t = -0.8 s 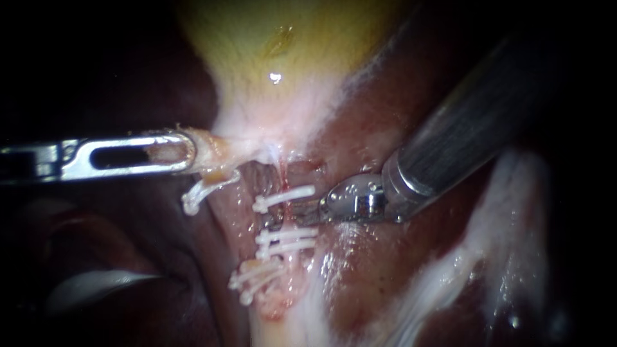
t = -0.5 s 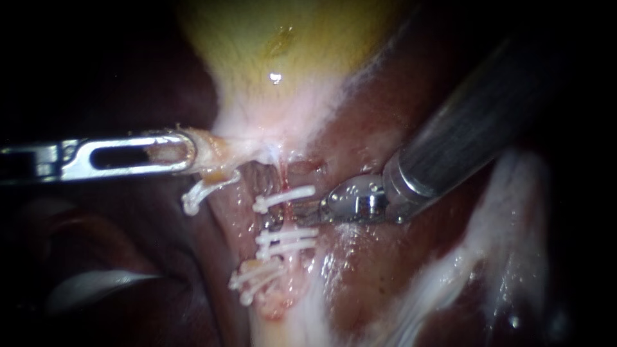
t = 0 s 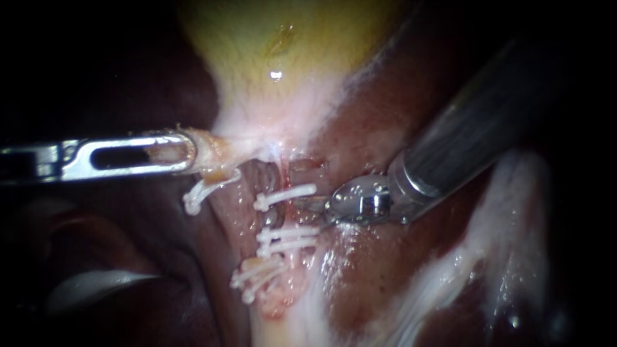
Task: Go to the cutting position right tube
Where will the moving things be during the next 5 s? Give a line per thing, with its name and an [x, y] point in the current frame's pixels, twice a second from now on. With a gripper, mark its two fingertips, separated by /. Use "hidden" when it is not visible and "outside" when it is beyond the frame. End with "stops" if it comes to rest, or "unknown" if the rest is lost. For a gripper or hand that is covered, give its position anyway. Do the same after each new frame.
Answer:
right gripper: [291, 202]/[295, 220] [299, 196]/[300, 223] [308, 190]/[306, 226] [312, 188]/[307, 230] [301, 201]/[288, 240] [292, 204]/[279, 241] [283, 205]/[269, 240] [274, 205]/[258, 239] [263, 208]/[248, 243] [255, 211]/[249, 249] [247, 214]/[250, 254]

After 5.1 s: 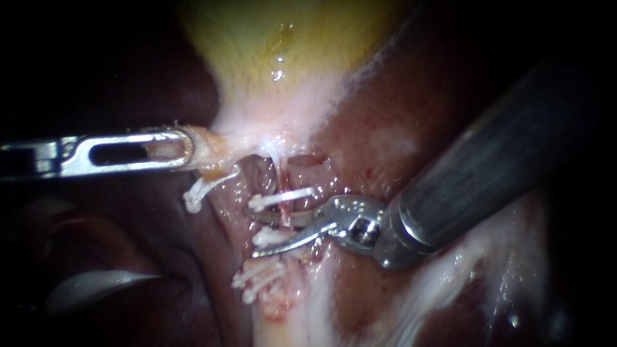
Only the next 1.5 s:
right gripper: [246, 215]/[251, 255] [231, 212]/[239, 251] [222, 210]/[231, 249] [222, 210]/[231, 250]

